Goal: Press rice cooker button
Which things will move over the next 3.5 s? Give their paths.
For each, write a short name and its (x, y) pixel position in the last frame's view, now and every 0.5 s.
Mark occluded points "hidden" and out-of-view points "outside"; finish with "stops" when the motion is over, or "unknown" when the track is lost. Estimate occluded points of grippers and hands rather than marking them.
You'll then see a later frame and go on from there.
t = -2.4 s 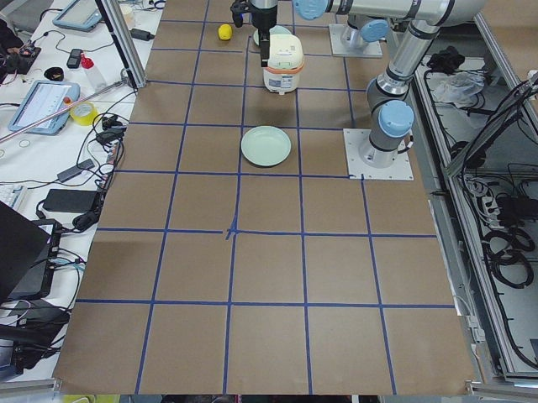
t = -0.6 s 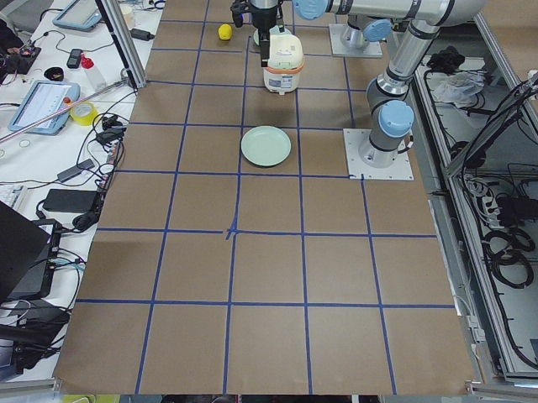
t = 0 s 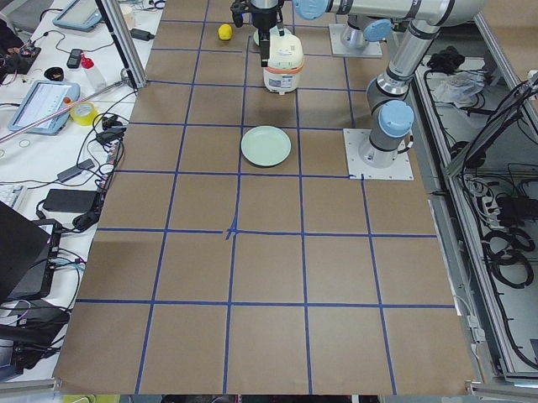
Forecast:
white rice cooker lid: (284, 50) (284, 50) (286, 40) (287, 35) stops

